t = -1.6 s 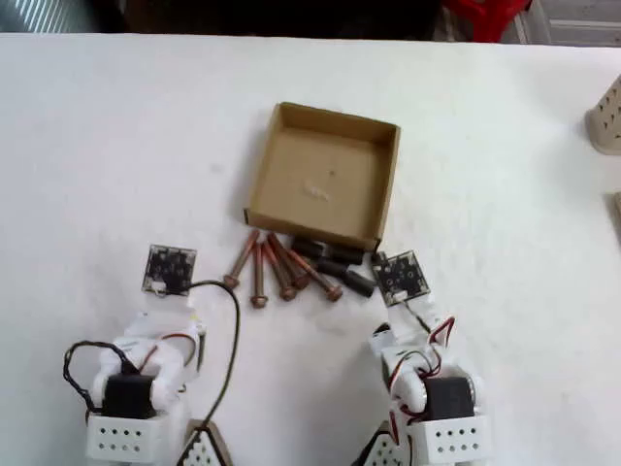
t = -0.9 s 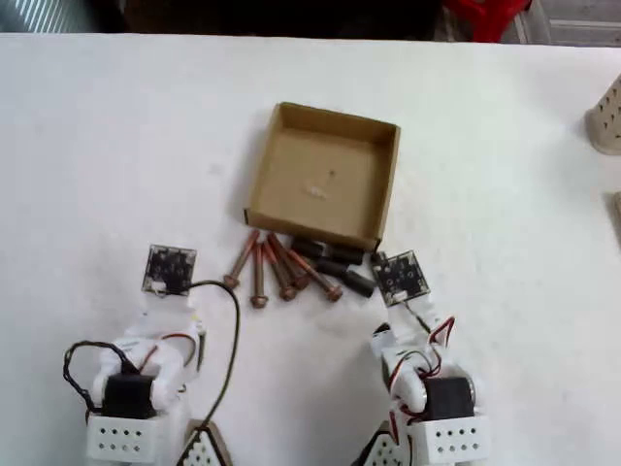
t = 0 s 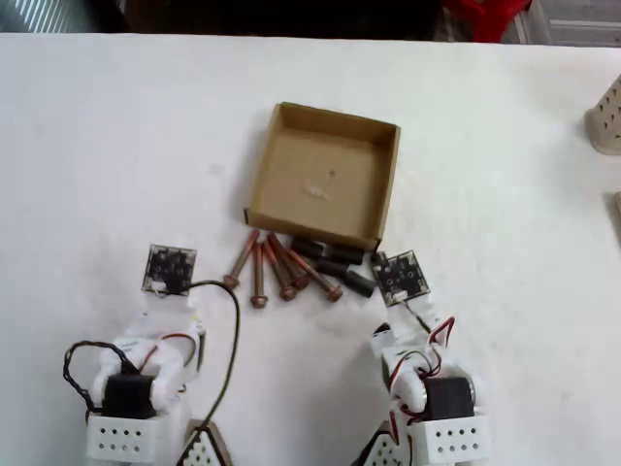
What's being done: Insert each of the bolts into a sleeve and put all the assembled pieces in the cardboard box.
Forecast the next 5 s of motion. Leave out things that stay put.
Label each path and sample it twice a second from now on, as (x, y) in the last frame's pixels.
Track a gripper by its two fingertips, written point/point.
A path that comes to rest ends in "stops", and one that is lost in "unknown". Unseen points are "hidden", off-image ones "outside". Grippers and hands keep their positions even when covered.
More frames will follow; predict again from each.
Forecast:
left gripper: (176, 313)/(185, 314) (163, 311)/(173, 312) (151, 310)/(161, 310) (139, 309)/(148, 308) (139, 309)/(148, 308) (139, 309)/(148, 308) (139, 309)/(148, 308) (139, 309)/(148, 308) (139, 309)/(148, 308) (138, 307)/(147, 306) (140, 281)/(151, 278)
right gripper: (390, 322)/(399, 318) (392, 317)/(401, 313) (395, 311)/(404, 307) (397, 306)/(407, 301) (388, 290)/(403, 284) (379, 275)/(398, 266) (375, 270)/(397, 260) (374, 273)/(396, 261) stops

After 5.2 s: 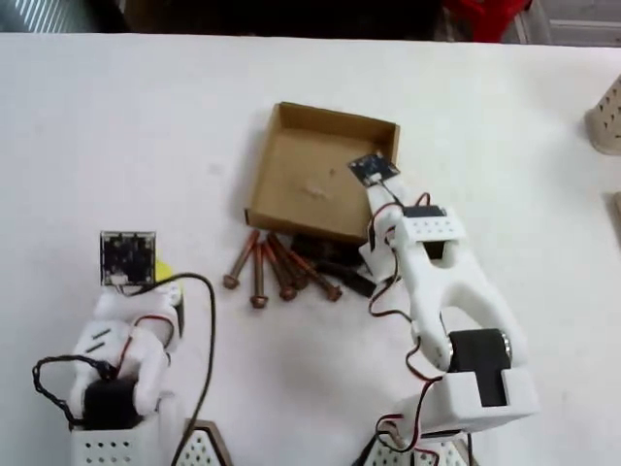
copper-colored bolt: (242, 259) (242, 259) (242, 259) (235, 265) (225, 274) (214, 259) (209, 265) (209, 267) (209, 267) (211, 254) (214, 237)
left gripper: (142, 264)/(154, 260) (175, 267)/(194, 269) (208, 270)/(234, 278) (217, 271)/(237, 284) (209, 272)/(217, 288) (194, 254)/(197, 269) (193, 249)/(195, 269) (193, 254)/(200, 271) (193, 261)/(205, 272) (192, 245)/(204, 254) (191, 224)/(203, 231)

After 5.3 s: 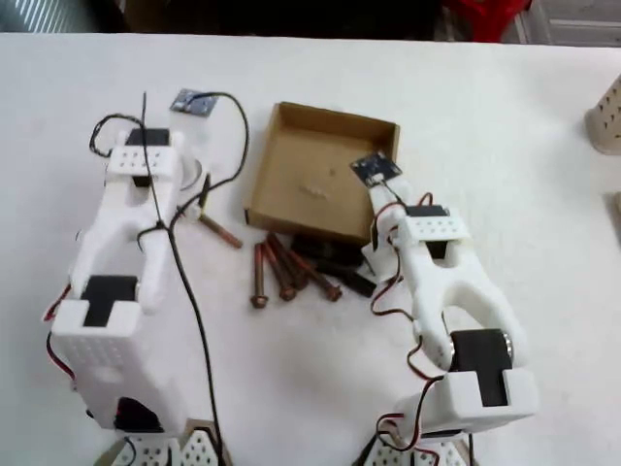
left gripper: (190, 212)/(202, 217) (190, 224)/(215, 229) (190, 219)/(220, 217) (195, 216)/(224, 210) (204, 217)/(231, 208) (203, 216)/(218, 214) (200, 224)/(220, 225) (197, 214)/(222, 214) (199, 218)/(222, 218) stops

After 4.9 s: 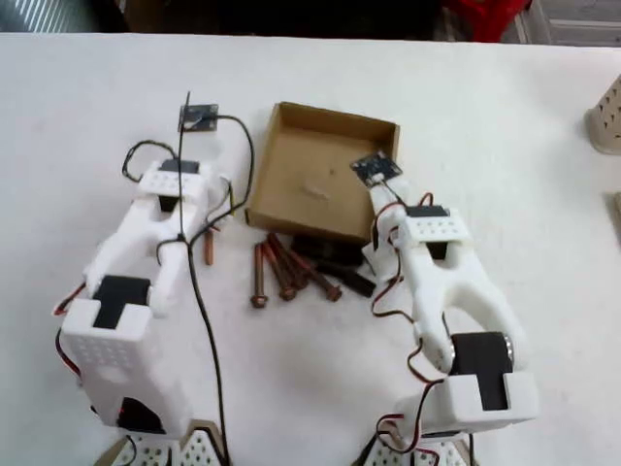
copper-colored bolt: (209, 234) (209, 234) (209, 234) (209, 234) (209, 234) (211, 243) hidden (267, 175) (272, 184) (272, 187) (278, 193)
black sleeve: hidden hidden hidden (310, 213) (309, 209) (305, 213) (286, 239) (286, 239) (284, 239) hidden hidden
left gripper: (202, 218)/(217, 218) (202, 218)/(217, 218) (202, 218)/(217, 218) (202, 218)/(217, 218) (202, 218)/(218, 219) (205, 225)/(220, 227) (191, 165)/(208, 165) (259, 168)/(276, 172) (264, 177)/(282, 182) (265, 179)/(283, 185) (270, 185)/(288, 190)
right gripper: (378, 273)/(395, 264) (371, 255)/(388, 247) (343, 235)/(361, 231) (312, 218)/(332, 213) (298, 208)/(318, 201) (293, 212)/(314, 205) (274, 239)/(295, 232) stops

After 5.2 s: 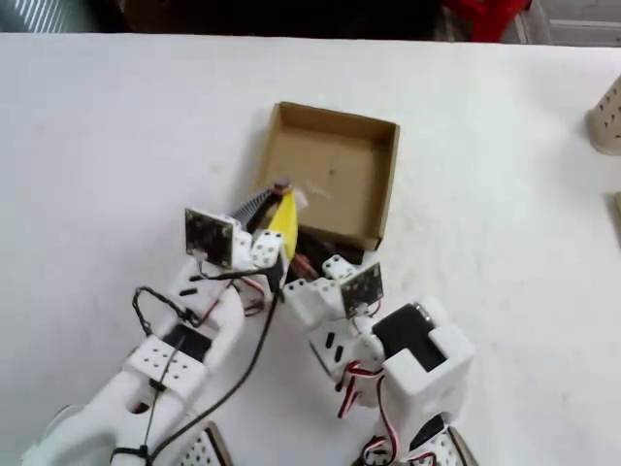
copper-colored bolt: (281, 196) (282, 205) (274, 221) (276, 236) (279, 242) (279, 244) (304, 232) (340, 204) (363, 165) (359, 173) (367, 186)
black sleeve: hidden hidden hidden (279, 244) (279, 244) (279, 245) (304, 232) (340, 203) (366, 160) hidden (367, 181)
left gripper: (273, 188)/(291, 193) (274, 197)/(292, 202) (265, 214)/(283, 219) (259, 218)/(315, 241) (212, 222)/(274, 243) (136, 233)/(167, 231) (168, 289)/(180, 290) (173, 293)/(183, 294) stops
right gripper: (273, 238)/(294, 231) (272, 239)/(293, 232) (268, 242)/(288, 235) (268, 243)/(289, 236) (270, 242)/(291, 236) (270, 244)/(291, 237) (293, 232)/(314, 227) (330, 202)/(352, 198) (354, 159)/(375, 157) (350, 167)/(370, 166) (358, 182)/(378, 180)

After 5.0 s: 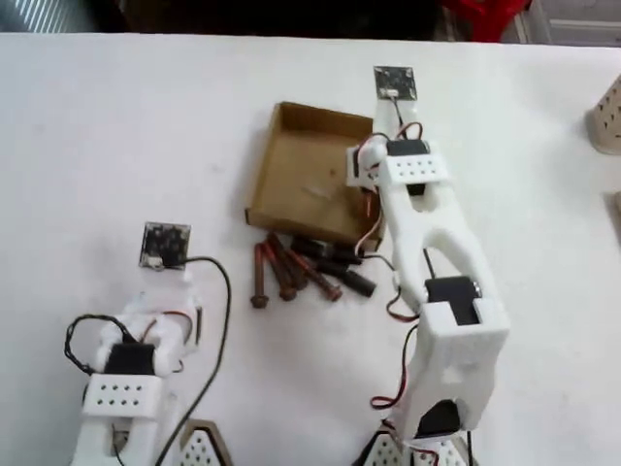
copper-colored bolt: (367, 186) (375, 190) (359, 192) (342, 193) (336, 194) stops
black sleeve: (367, 181) (375, 184) (358, 185) (339, 187) stops
left gripper: (173, 292)/(183, 293) (173, 292)/(183, 293) (173, 292)/(183, 293) (173, 292)/(183, 293) (173, 292)/(183, 293) (173, 292)/(183, 293) (172, 290)/(185, 290) (182, 279)/(207, 280) (238, 280)/(267, 285) (249, 287)/(276, 291) (245, 295)/(270, 300)
right gripper: (358, 182)/(378, 180) (362, 183)/(392, 178) (357, 213)/(388, 204) (353, 269)/(380, 255) (350, 292)/(375, 276) (349, 294)/(371, 278) (361, 297)/(376, 287) (386, 317)/(402, 307) stops

